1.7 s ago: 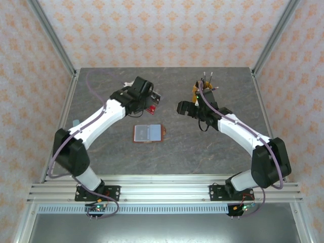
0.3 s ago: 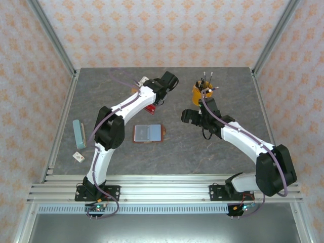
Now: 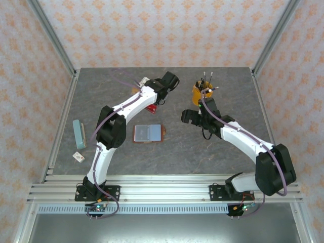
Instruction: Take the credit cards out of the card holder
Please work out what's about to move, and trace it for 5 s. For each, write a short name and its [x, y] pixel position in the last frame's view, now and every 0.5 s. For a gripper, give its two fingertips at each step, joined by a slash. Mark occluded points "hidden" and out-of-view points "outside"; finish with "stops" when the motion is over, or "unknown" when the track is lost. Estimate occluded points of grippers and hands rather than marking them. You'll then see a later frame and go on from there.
robot's left gripper: [154, 94]/[154, 94] [154, 96]/[155, 95] [155, 95]/[157, 93] [157, 87]/[159, 85] [135, 99]/[145, 94] [103, 124]/[118, 114] [94, 131]/[109, 120] [109, 131]/[121, 124] [132, 134]/[137, 131] [139, 135]/[142, 133] [141, 134]/[144, 132]
robot's right gripper: [185, 116]/[202, 119] [185, 117]/[202, 120] [185, 118]/[201, 121] [185, 118]/[201, 121] [179, 118]/[194, 121] [149, 126]/[162, 124] [144, 131]/[154, 127] [148, 130]/[156, 128] [149, 130]/[156, 128] stops

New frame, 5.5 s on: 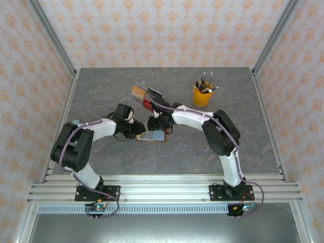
brown card holder: [151, 133] [153, 133] [153, 133] [153, 133] [153, 133] [154, 133] [155, 132] [158, 132] [162, 132] stops
black credit card: hidden hidden hidden hidden hidden hidden [149, 132] [151, 132] [155, 133] stops
robot's left gripper: [142, 134]/[145, 132] [143, 134]/[145, 133] [143, 134]/[145, 133] [141, 135]/[145, 133] [143, 136]/[147, 134] [143, 135]/[148, 133] [147, 134]/[151, 132] [155, 132]/[158, 130] [163, 130]/[167, 128] [167, 126]/[171, 123] [146, 123]/[150, 119]
robot's right gripper: [150, 129]/[156, 128] [150, 123]/[157, 123] [152, 127]/[158, 127] [154, 127]/[157, 127] [153, 127]/[156, 128] [152, 127]/[155, 127] [152, 127]/[156, 128] [159, 118]/[166, 120] [167, 115]/[174, 117] [172, 111]/[179, 113] [162, 115]/[170, 116]

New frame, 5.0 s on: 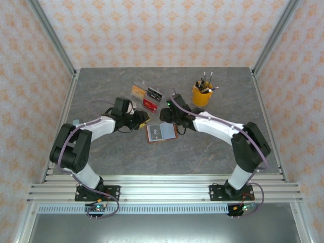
black credit card: [156, 133] [156, 132] [156, 132] [156, 132] [156, 132] [156, 132] [156, 132] [156, 132] [157, 131] [164, 131] [166, 131]
robot's left gripper: [146, 123]/[150, 119] [137, 131]/[143, 125] [141, 132]/[147, 127] [150, 127]/[154, 125] [150, 130]/[153, 128] [149, 131]/[154, 129] [151, 132]/[154, 131] [149, 132]/[149, 132] [154, 132]/[158, 130] [162, 129]/[167, 126] [156, 127]/[161, 124]
robot's right gripper: [163, 115]/[170, 116] [157, 128]/[165, 128] [160, 130]/[165, 130] [161, 130]/[165, 130] [161, 130]/[165, 130] [161, 130]/[165, 130] [161, 130]/[165, 130] [161, 128]/[166, 128] [166, 120]/[173, 121] [171, 118]/[179, 119] [169, 119]/[175, 120]

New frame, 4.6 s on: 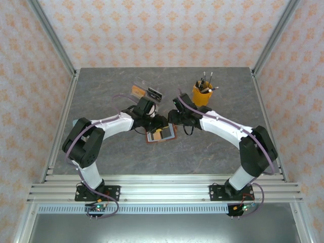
robot's left gripper: [163, 129]/[168, 126] [153, 126]/[158, 123] [157, 129]/[160, 127] [159, 129]/[161, 128] [156, 131]/[158, 130] [155, 131]/[157, 130] [155, 131]/[156, 130] [158, 128]/[160, 127] stops
robot's right gripper: [171, 118]/[179, 119] [167, 121]/[171, 122] [166, 125]/[169, 125] [167, 128]/[170, 128] [168, 125]/[170, 125] [165, 128]/[168, 128] stops

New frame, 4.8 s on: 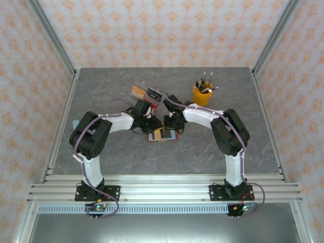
black credit card: [166, 131] [160, 128] [154, 125] [152, 116] [152, 104] [152, 101] [151, 104] [153, 103] [155, 97] [152, 94] [153, 94]
robot's left gripper: [160, 129]/[162, 128] [160, 128]/[160, 128] [152, 123]/[152, 123] [143, 110]/[143, 110] [145, 101]/[146, 101] [146, 99]/[146, 99] [144, 100]/[144, 99] [131, 115]/[140, 106] [119, 123]/[133, 113] [118, 127]/[133, 117] [118, 128]/[133, 119]
robot's right gripper: [168, 129]/[170, 129] [168, 129]/[170, 129] [167, 128]/[170, 129] [159, 109]/[166, 113] [153, 100]/[158, 108] [153, 99]/[155, 104] [155, 104]/[155, 105] [160, 105]/[160, 105] [159, 96]/[159, 96] [155, 95]/[155, 95] [158, 91]/[158, 91]

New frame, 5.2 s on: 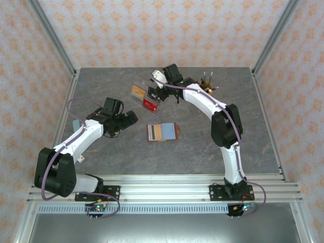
robot's left gripper: [119, 129]/[134, 120] [120, 130]/[134, 120] [120, 130]/[134, 121] [120, 130]/[135, 121] [130, 132]/[144, 126] [145, 133]/[151, 130] [151, 130]/[152, 129] stops
robot's right gripper: [158, 91]/[158, 91] [157, 92]/[157, 92] [156, 92]/[157, 91] [157, 93]/[161, 90] [165, 117]/[173, 117] [160, 126]/[165, 127] [162, 129]/[164, 130] [160, 129]/[162, 130] [160, 130]/[162, 131] [159, 130]/[161, 131] [163, 130]/[163, 130]

